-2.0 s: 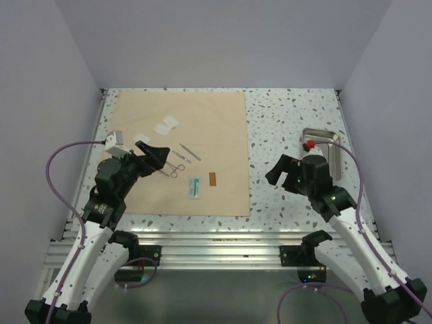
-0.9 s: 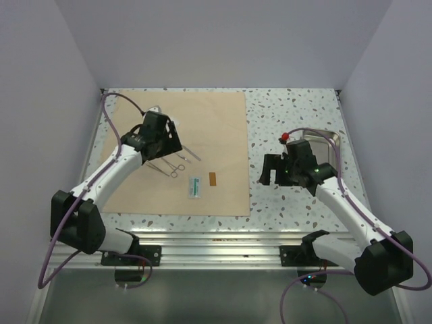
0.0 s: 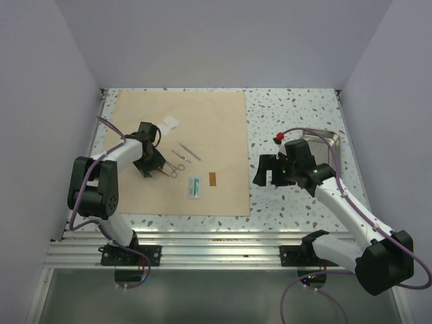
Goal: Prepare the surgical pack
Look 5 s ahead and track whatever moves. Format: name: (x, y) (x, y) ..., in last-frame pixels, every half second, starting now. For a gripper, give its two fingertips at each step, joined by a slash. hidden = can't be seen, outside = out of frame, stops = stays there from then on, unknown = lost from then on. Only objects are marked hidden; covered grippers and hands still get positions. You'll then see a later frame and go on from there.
long steel tweezers: (159, 169) (158, 169) (164, 167) (201, 176) (225, 191) (233, 196) (233, 196) (243, 187) (258, 173) (303, 146) (309, 148)
robot's left gripper: (151, 175)/(161, 168) (153, 171)/(157, 168) (156, 167)/(156, 167) (218, 183)/(218, 183) (233, 191)/(233, 191) (234, 194)/(234, 194) (234, 194)/(234, 194) (234, 193)/(234, 193) (224, 182)/(233, 184) (202, 175)/(212, 177) (200, 178)/(210, 180)
robot's right gripper: (254, 181)/(273, 180) (253, 182)/(272, 180) (251, 184)/(270, 182) (240, 182)/(255, 181) (238, 181)/(248, 182) (236, 180)/(245, 182) (236, 182)/(242, 183) (235, 184)/(236, 184) (254, 170)/(255, 170) (311, 130)/(312, 130) (313, 144)/(313, 144)

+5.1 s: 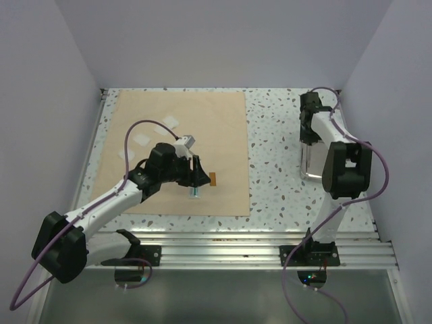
slim steel scalpel: hidden hidden hidden (181, 157) (181, 157) (181, 157) (182, 156) (182, 155) (183, 157) (186, 161) (203, 164)
robot's left gripper: (200, 178)/(210, 180) (196, 177)/(206, 179) (185, 170)/(200, 171) (164, 165)/(176, 161) (173, 153)/(182, 149) (177, 153)/(183, 150) (177, 153)/(182, 151) (180, 152)/(183, 151) (180, 152)/(181, 152) (183, 156)/(183, 156) (206, 158)/(206, 158)
robot's right gripper: (311, 145)/(311, 145) (308, 152)/(310, 152) (302, 143)/(312, 144) (254, 165)/(263, 163) (256, 173)/(265, 172) (254, 172)/(263, 170) (254, 172)/(263, 170) (252, 171)/(261, 169) (251, 170)/(260, 169) (243, 170)/(254, 168) (209, 176)/(218, 173)

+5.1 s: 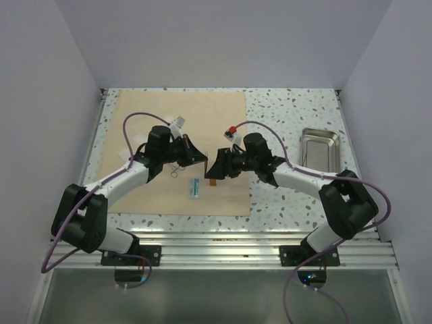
slim steel scalpel: (206, 165) (208, 166) (222, 167) (288, 153) (309, 163) (309, 164) hidden hidden hidden (309, 164) hidden
robot's left gripper: (207, 158)/(207, 158) (209, 159)/(209, 159) (195, 161)/(208, 155) (174, 165)/(190, 159) (163, 171)/(180, 164) (157, 171)/(172, 164) (161, 162)/(170, 157) (160, 162)/(168, 157) (163, 158)/(165, 157) (166, 161)/(166, 161) (173, 159)/(173, 159)
robot's right gripper: (206, 176)/(215, 174) (202, 171)/(206, 171) (219, 172)/(219, 172) (305, 154)/(305, 154) (307, 165)/(314, 165) (282, 149)/(293, 148) (262, 163)/(272, 161) (258, 164)/(267, 162) (256, 164)/(266, 162) (226, 167)/(236, 164) (188, 177)/(196, 175)

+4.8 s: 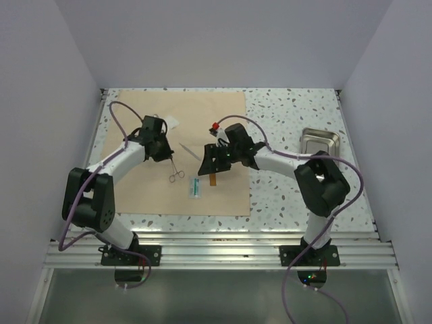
ring-handled steel forceps: (175, 169) (179, 175) (187, 178) (279, 140) (310, 156) (316, 162) (317, 163) (317, 163) hidden hidden hidden
white and teal packet: (195, 188) (195, 188) (195, 188) (206, 181) stops
robot's left gripper: (171, 156)/(171, 156) (175, 161)/(175, 161) (170, 164)/(184, 159) (164, 161)/(180, 155) (169, 166)/(182, 161) (170, 162)/(182, 155) (180, 150)/(193, 143) (183, 148)/(191, 143) (180, 145)/(184, 143) (176, 145)/(181, 142) (177, 143)/(180, 142)
robot's right gripper: (198, 174)/(207, 172) (175, 179)/(183, 177) (183, 179)/(183, 179) (275, 142)/(275, 142) (319, 155)/(319, 155) (314, 154)/(326, 153) (275, 148)/(288, 146) (265, 156)/(279, 154) (262, 157)/(275, 155) stops

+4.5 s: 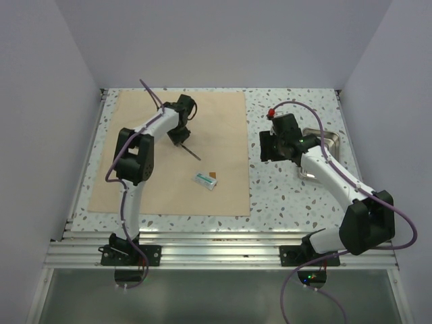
pointed steel tweezers: (190, 152) (190, 152) (190, 151) (189, 154) (187, 162) (187, 163) (188, 164) (189, 163) (211, 148) (289, 130) (308, 154)
robot's left gripper: (177, 145)/(181, 142) (178, 143)/(180, 142) (180, 142)/(180, 142) (180, 144)/(180, 144) (181, 149)/(181, 149) (182, 149)/(182, 149) (183, 150)/(183, 150) (182, 148)/(183, 148) (164, 135)/(180, 129) (172, 149)/(187, 145) (177, 159)/(191, 155)
robot's right gripper: (261, 157)/(274, 155) (260, 157)/(273, 156) (259, 158)/(272, 156) (241, 160)/(253, 158) (209, 163)/(218, 161) (192, 160)/(199, 159) (185, 162)/(190, 161) (183, 164)/(183, 164) (206, 140)/(206, 140) (293, 125)/(293, 125) (310, 155)/(313, 155)

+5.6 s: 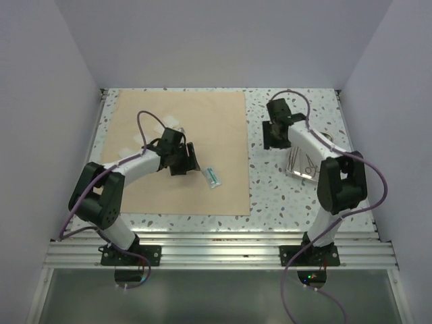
white and teal packet: (211, 177) (211, 177) (214, 176) (213, 177) (211, 178) (208, 179) (206, 179) (206, 180) (228, 161) (268, 139) (302, 143)
robot's left gripper: (186, 172)/(199, 169) (193, 176)/(202, 173) (196, 174)/(204, 172) (197, 174)/(204, 171) (198, 173)/(205, 171) (199, 173)/(205, 171) (199, 173)/(206, 171) (197, 174)/(205, 171) (174, 158)/(187, 152) (176, 171)/(189, 166) (178, 172)/(191, 168)
robot's right gripper: (269, 149)/(280, 148) (219, 168)/(228, 168) (213, 171)/(221, 172) (210, 173)/(217, 173) (209, 174)/(214, 175) (208, 176)/(212, 177) (206, 175)/(209, 176) (207, 178)/(207, 178) (218, 160)/(218, 160) (302, 142)/(302, 142) (314, 141)/(317, 141)

